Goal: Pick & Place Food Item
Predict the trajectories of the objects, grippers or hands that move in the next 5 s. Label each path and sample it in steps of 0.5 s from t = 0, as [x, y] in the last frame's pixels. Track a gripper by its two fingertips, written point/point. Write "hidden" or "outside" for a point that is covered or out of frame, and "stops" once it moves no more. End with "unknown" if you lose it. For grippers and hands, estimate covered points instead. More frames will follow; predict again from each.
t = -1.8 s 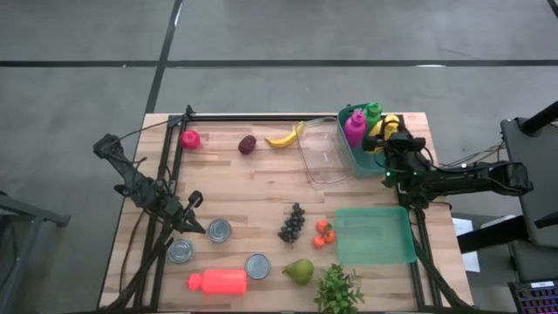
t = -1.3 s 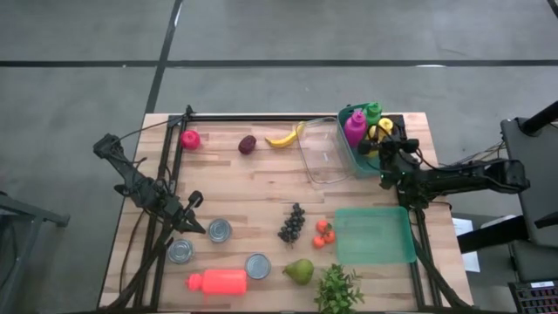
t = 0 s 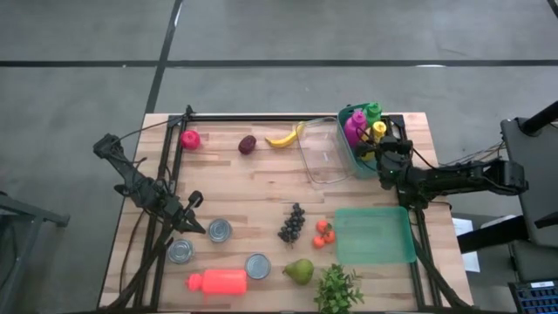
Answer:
robot's right gripper: [372, 128]/[384, 128] [370, 129]/[382, 128] [368, 129]/[380, 128] [365, 131]/[380, 129] [365, 129]/[381, 127] [367, 119]/[384, 116] [353, 131]/[370, 122] [328, 170]/[342, 154] [289, 213]/[298, 192] [265, 244]/[270, 221] [277, 241]/[282, 218]

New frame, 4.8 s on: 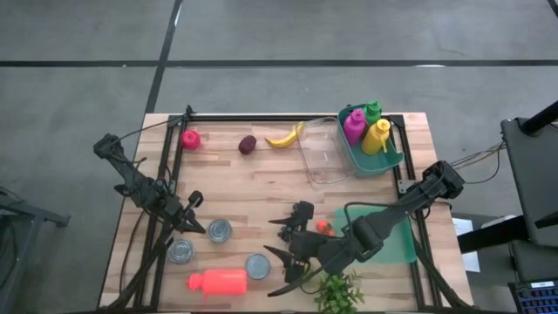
robot's left gripper: [205, 233]/[205, 233] [205, 233]/[205, 233] [205, 233]/[205, 233] [205, 233]/[205, 233] [205, 233]/[205, 233] [208, 229]/[208, 229] [212, 230]/[212, 230] [223, 248]/[223, 248] [208, 261]/[209, 273] [195, 263]/[194, 290] [189, 273]/[188, 300]
robot's right gripper: [265, 246]/[270, 223] [307, 230]/[314, 208] [320, 224]/[325, 203] stops

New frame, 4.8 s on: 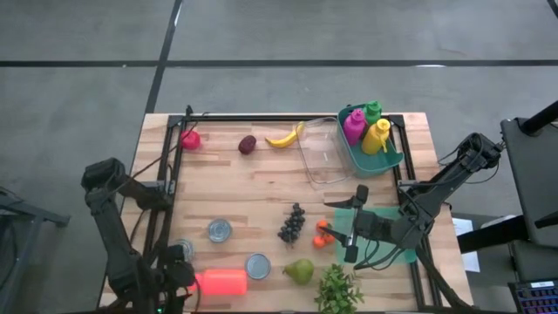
red bottle: [219, 282] [219, 282] [219, 282] [219, 282] [219, 282] [219, 283] [219, 283] [216, 279] [210, 263] [210, 245] [228, 223]
robot's left gripper: [192, 269]/[191, 295] [191, 270]/[189, 297] [196, 269]/[195, 295] [197, 271]/[196, 295] [198, 271]/[197, 295] [198, 277]/[196, 292] [198, 278]/[196, 292] [191, 276]/[190, 291] [182, 259]/[184, 275] [182, 238]/[189, 249] [211, 202]/[224, 200]

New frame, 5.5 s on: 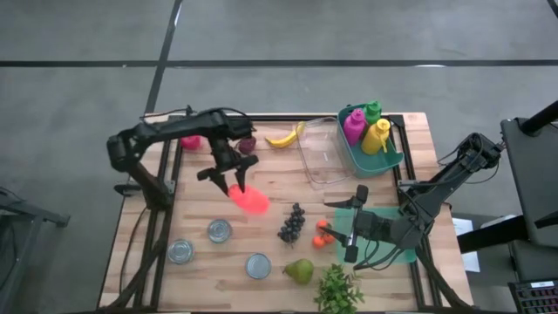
red bottle: [249, 199] [244, 204] [237, 201] stops
robot's left gripper: [229, 197]/[242, 194] [230, 199]/[244, 195] [225, 198]/[239, 195] [225, 202]/[239, 198] [225, 202]/[240, 198] [222, 203]/[244, 197] [211, 187]/[232, 179] [216, 170]/[224, 186] [217, 180]/[224, 198] [225, 182]/[232, 202] [229, 186]/[235, 206]

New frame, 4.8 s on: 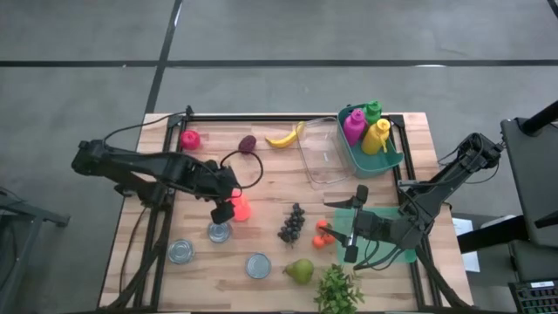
red bottle: [237, 205] [237, 205] [238, 205] [238, 205] [238, 205] [255, 198] [275, 189] [289, 186] [294, 194] [303, 194] [304, 195]
robot's left gripper: [227, 185]/[234, 205] [231, 187]/[237, 207] [231, 188]/[237, 208] [231, 188]/[237, 207] [232, 191]/[236, 204] [238, 191]/[241, 202] [267, 168]/[270, 180] [276, 178]/[278, 190] [284, 181]/[286, 192] [299, 183]/[300, 196] [299, 182]/[301, 195]

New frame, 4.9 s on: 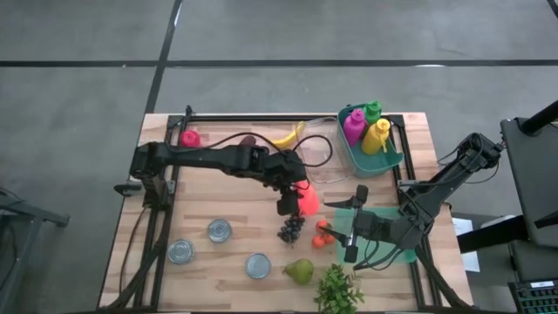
red bottle: [306, 197] [296, 188] [295, 177] stops
robot's left gripper: [300, 182]/[302, 195] [291, 173]/[293, 186] [290, 162]/[293, 174] [287, 165]/[290, 177] [287, 165]/[290, 177] [287, 164]/[291, 182] [278, 156]/[282, 175] [246, 156]/[247, 179] [222, 157]/[222, 179] stops

